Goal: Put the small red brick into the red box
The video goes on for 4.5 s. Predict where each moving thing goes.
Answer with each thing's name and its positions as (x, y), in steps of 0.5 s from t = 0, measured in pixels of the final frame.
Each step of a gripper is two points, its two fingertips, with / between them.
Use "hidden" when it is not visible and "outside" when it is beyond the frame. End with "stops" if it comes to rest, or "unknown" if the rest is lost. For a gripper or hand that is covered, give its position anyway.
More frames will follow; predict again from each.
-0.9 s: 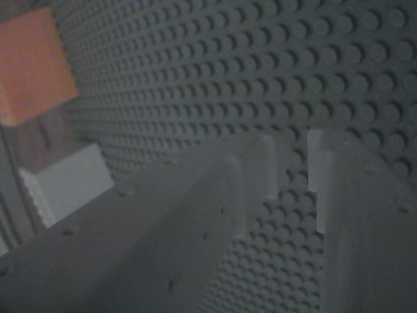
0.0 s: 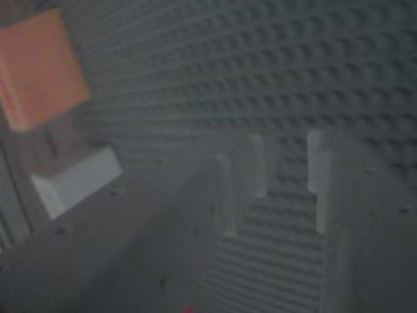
small red brick: (188, 311) (216, 241) (245, 171) (256, 141) (258, 165) (279, 171) (295, 149) (310, 128) hidden hidden
robot gripper: (276, 149)/(310, 150) (248, 148)/(310, 150) (219, 147)/(310, 150) (207, 146)/(310, 150) (225, 147)/(310, 150) (246, 147)/(310, 150) (236, 147)/(310, 149) (226, 146)/(310, 149) (249, 148)/(310, 149) (281, 150)/(310, 150)

